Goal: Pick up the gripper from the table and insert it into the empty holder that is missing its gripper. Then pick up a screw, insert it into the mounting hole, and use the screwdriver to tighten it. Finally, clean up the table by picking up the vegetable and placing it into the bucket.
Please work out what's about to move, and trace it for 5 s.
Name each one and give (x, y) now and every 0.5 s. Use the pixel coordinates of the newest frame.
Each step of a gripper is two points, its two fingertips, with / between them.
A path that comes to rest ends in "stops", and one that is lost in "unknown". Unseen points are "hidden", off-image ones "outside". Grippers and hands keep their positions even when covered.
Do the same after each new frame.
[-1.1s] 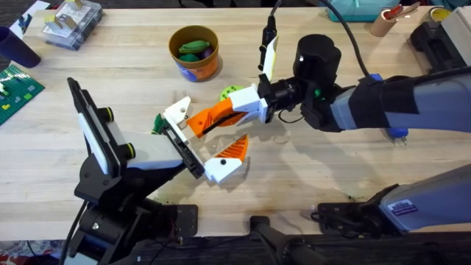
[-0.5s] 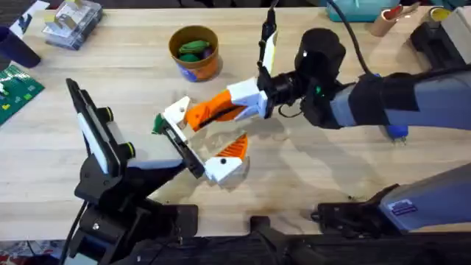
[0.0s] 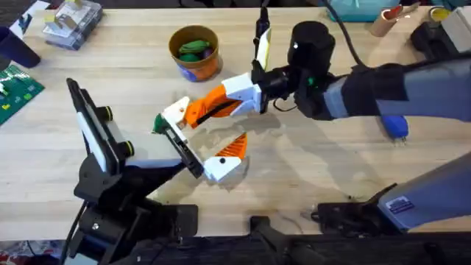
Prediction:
orange gripper finger: (200, 110) (196, 109) (192, 107) (191, 106) (192, 107) (202, 113) stops
robot's left gripper: (219, 104)/(247, 135) (210, 99)/(241, 126) (214, 101)/(243, 129) (212, 100)/(242, 127) (212, 100)/(242, 127) (224, 108)/(250, 140) (226, 110)/(251, 144) stops
robot's right gripper: (207, 107)/(207, 107) (187, 103)/(187, 103) (188, 104)/(188, 104) (186, 103)/(186, 103) (183, 104)/(185, 109) (173, 100)/(184, 117) (173, 95)/(186, 116) (201, 75)/(208, 99) (211, 77)/(216, 101) (221, 89)/(224, 112) (212, 101)/(213, 106)

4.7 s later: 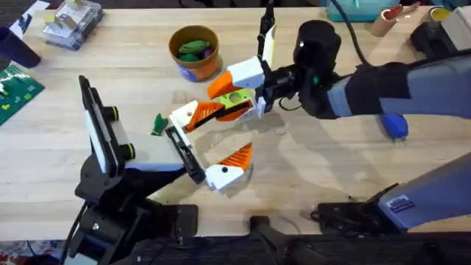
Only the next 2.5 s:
robot's left gripper: (226, 110)/(251, 144) (226, 110)/(251, 144) (222, 107)/(249, 139) (222, 107)/(248, 138) (218, 104)/(246, 133) (223, 107)/(249, 139)
robot's right gripper: (211, 94)/(217, 115) (213, 103)/(213, 103) (208, 102)/(208, 102) (206, 99)/(206, 99) (201, 99)/(201, 99) (200, 100)/(202, 104)

